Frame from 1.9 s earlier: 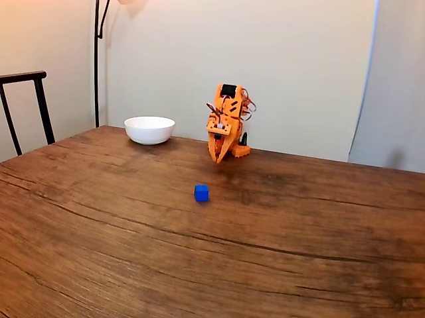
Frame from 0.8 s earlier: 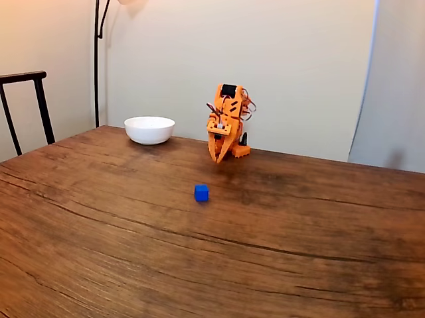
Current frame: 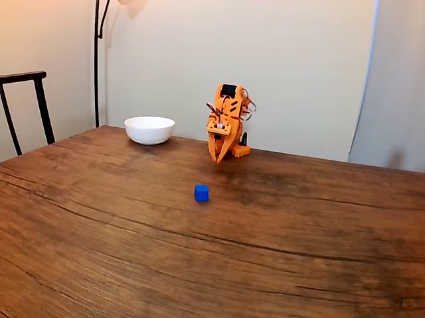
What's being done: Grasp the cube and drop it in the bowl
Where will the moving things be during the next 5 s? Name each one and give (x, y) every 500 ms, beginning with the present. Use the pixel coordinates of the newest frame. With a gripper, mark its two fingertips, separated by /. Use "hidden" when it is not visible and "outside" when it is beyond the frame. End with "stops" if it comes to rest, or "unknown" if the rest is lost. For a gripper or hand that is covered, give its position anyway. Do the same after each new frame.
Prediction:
gripper: (215, 159)/(215, 159) (216, 159)/(216, 159) (218, 143)/(218, 143) (221, 118)/(221, 118) (211, 126)/(211, 126) (206, 150)/(206, 150) (206, 168)/(193, 166) (210, 168)/(180, 165) (213, 172)/(179, 168) (215, 198)/(182, 192) (208, 197)/(177, 191)

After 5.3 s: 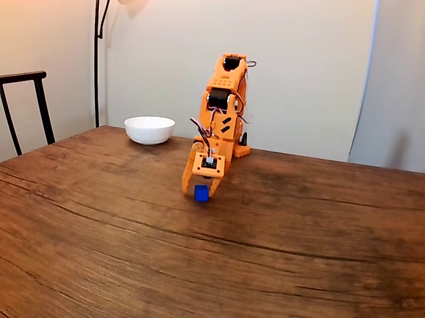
blue cube: (201, 193) (201, 193) (201, 193) (202, 193) (202, 194) (202, 173) (204, 137) (189, 101) (164, 78) (154, 79) (157, 90)
gripper: (207, 199)/(188, 195) (207, 199)/(190, 196) (207, 199)/(190, 196) (207, 199)/(198, 197) (206, 198)/(196, 196) (204, 192)/(194, 191) (209, 137)/(200, 137) (190, 91)/(182, 92) (154, 73)/(152, 75) (143, 72)/(147, 75) (149, 84)/(154, 88)

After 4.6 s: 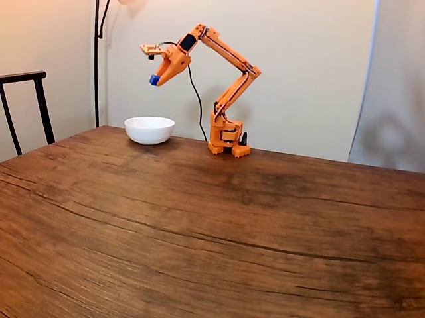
blue cube: (155, 80) (158, 93) (156, 115) hidden hidden hidden hidden hidden hidden hidden hidden
gripper: (145, 75)/(149, 78) (148, 87)/(153, 90) (147, 105)/(152, 107) (149, 109)/(162, 115) (144, 105)/(153, 109) (156, 109)/(156, 110) (199, 94)/(195, 94) (217, 106)/(217, 106) (218, 137)/(218, 137) (218, 153)/(218, 153) (222, 160)/(222, 160)

